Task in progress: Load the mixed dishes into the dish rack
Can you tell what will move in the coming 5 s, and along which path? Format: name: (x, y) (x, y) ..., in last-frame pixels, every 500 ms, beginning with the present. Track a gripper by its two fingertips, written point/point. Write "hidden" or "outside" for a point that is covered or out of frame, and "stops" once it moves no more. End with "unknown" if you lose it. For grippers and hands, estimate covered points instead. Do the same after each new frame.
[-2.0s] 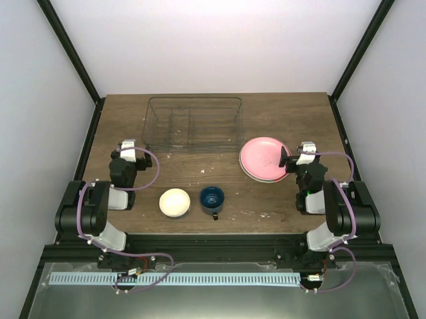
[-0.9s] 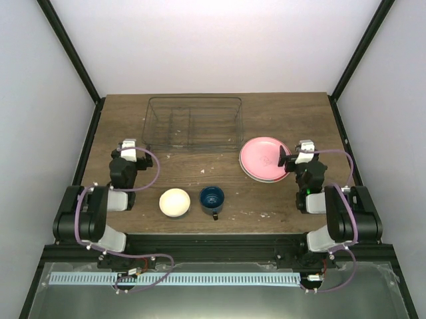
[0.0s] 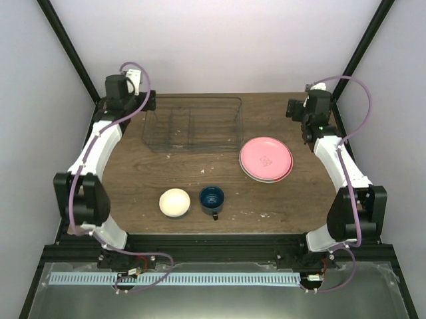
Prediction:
black wire dish rack: (193, 124) (193, 124) (193, 124) (193, 124) (193, 125) (191, 127) (186, 135) (184, 138) stops
robot's left gripper: (131, 89)/(155, 92) (158, 106)/(178, 109) (171, 117)/(191, 119) (167, 127)/(187, 129) (170, 133)/(190, 134) (167, 140)/(188, 140) (162, 151)/(183, 151) (159, 153)/(180, 154) (155, 137)/(178, 139) (148, 91)/(173, 92) (148, 97)/(172, 97)
robot's right gripper: (293, 102)/(320, 105) (292, 110)/(318, 115) (291, 113)/(316, 118) (291, 114)/(316, 119) (290, 115)/(316, 120) (290, 117)/(315, 120) (287, 118)/(312, 121) (286, 117)/(311, 120) (285, 116)/(310, 119) (282, 126)/(301, 129) (282, 154)/(293, 156)

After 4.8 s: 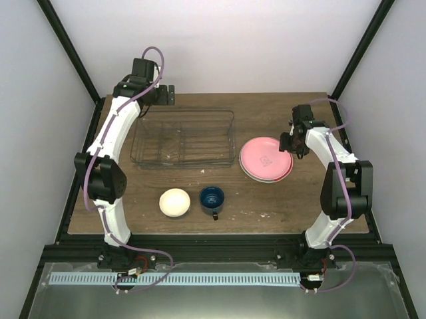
pink plate: (266, 158) (266, 158) (262, 155) (269, 146) (273, 120) (258, 106) (237, 107) (230, 107) (223, 110) (215, 111) (195, 117)
robot's left gripper: (148, 95)/(173, 96) (148, 98)/(172, 98) (148, 98)/(172, 98) (150, 98)/(173, 99) (166, 100)/(187, 100) (186, 105)/(204, 106) (193, 108)/(212, 109) (205, 112)/(211, 112) (204, 114)/(205, 114) (194, 107)/(195, 107) (165, 92)/(166, 93)
robot's right gripper: (281, 148)/(295, 150) (281, 157)/(292, 159) (282, 158)/(286, 159) (288, 148)/(289, 148) (306, 113)/(307, 113) (277, 104)/(278, 104) (261, 101)/(262, 100) (249, 102)/(250, 101) (246, 103)/(254, 101) (246, 108)/(261, 105) (249, 110)/(274, 106)

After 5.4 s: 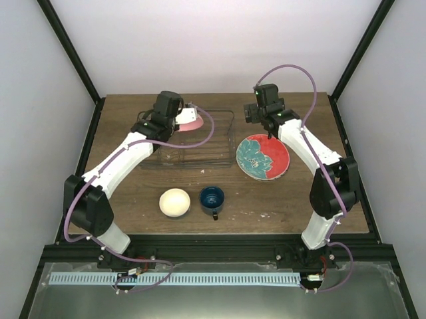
pink plate: (180, 122) (167, 108) (167, 112) (169, 120) (171, 127) stops
robot's left gripper: (169, 107)/(169, 108) (162, 95)/(162, 96) (161, 101)/(161, 102) (161, 108)/(161, 110) (162, 111)/(163, 116) (158, 102)/(164, 125) (149, 84)/(166, 106) (172, 67)/(196, 84) (176, 76)/(199, 87) (180, 84)/(202, 93) (180, 85)/(202, 95)
robot's right gripper: (251, 109)/(275, 105) (253, 110)/(277, 106) (254, 112)/(278, 108) (254, 115)/(278, 111) (253, 117)/(277, 112) (253, 118)/(277, 113) (264, 119)/(287, 118) (276, 128)/(298, 132) (282, 150)/(296, 156) (279, 161)/(290, 167) (276, 163)/(286, 168)

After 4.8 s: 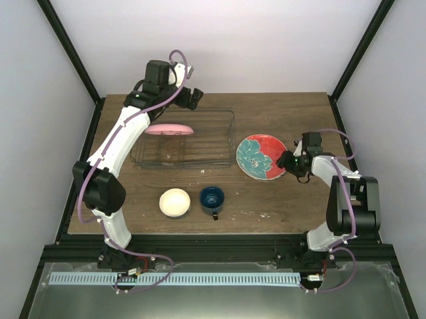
red plate with teal flower: (263, 158) (260, 156) (259, 154) (257, 154) (267, 154) (267, 154) (274, 149) (280, 143) (277, 132) (272, 128) (266, 126)
robot's left gripper: (180, 84)/(202, 94) (180, 86)/(202, 95) (181, 87)/(203, 96) (182, 87)/(204, 97) (186, 90)/(207, 100) (196, 96)/(214, 105) (205, 102)/(221, 110) (214, 108)/(228, 113) (216, 107)/(230, 112) (217, 107)/(231, 112) (220, 109)/(233, 114)
robot's right gripper: (277, 162)/(288, 168) (273, 162)/(283, 168) (274, 160)/(281, 164) (275, 160)/(278, 162) (288, 159)/(290, 160) (288, 157)/(289, 158) (300, 155)/(301, 156) (301, 146)/(302, 146) (300, 136)/(301, 136) (295, 131)/(295, 132) (289, 129)/(290, 129)

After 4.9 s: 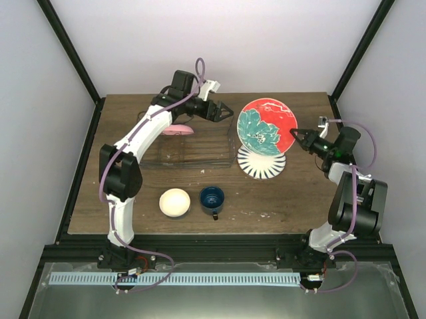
red plate with teal flower: (267, 127) (260, 122) (250, 119) (256, 119) (265, 120) (267, 136) (266, 153) (265, 158) stops
robot's left gripper: (219, 109)/(232, 114) (228, 112)/(240, 117) (231, 115)/(241, 119) (231, 117)/(240, 121) (217, 114)/(231, 119) (193, 107)/(211, 115) (182, 100)/(202, 111) (179, 98)/(199, 109) (179, 99)/(199, 110) (179, 100)/(199, 111) (184, 116)/(204, 128)
robot's right gripper: (291, 130)/(291, 131) (284, 124)/(284, 124) (273, 120)/(273, 120) (271, 120)/(271, 121) (289, 122)/(290, 122) (293, 137)/(293, 137) (289, 155)/(290, 155) (287, 158)/(287, 159) (285, 159)/(286, 161) (285, 158)/(290, 162) (297, 152)/(306, 159)

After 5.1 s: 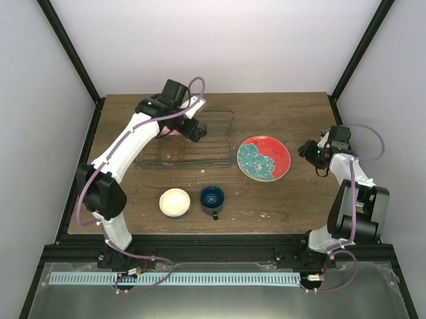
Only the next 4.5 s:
dark blue mug: (212, 201) (212, 201) (212, 201) (212, 201) (212, 201) (211, 201) (212, 195) (211, 147) (215, 117) (219, 111)
robot's left gripper: (186, 122)/(206, 134) (188, 168)/(205, 182) (193, 175)/(209, 189) (198, 180)/(212, 193) (201, 188)/(211, 198) (204, 193)/(207, 197) (207, 190)/(208, 191) (213, 142)/(213, 142) (206, 106)/(207, 107) (212, 103)/(213, 104)
robot's right gripper: (299, 149)/(309, 156) (296, 139)/(307, 145) (295, 137)/(306, 144) (296, 138)/(307, 145) (296, 140)/(307, 147) (297, 142)/(308, 149) (293, 144)/(304, 151) (278, 138)/(286, 144) (254, 128)/(255, 133) (239, 120)/(238, 123)

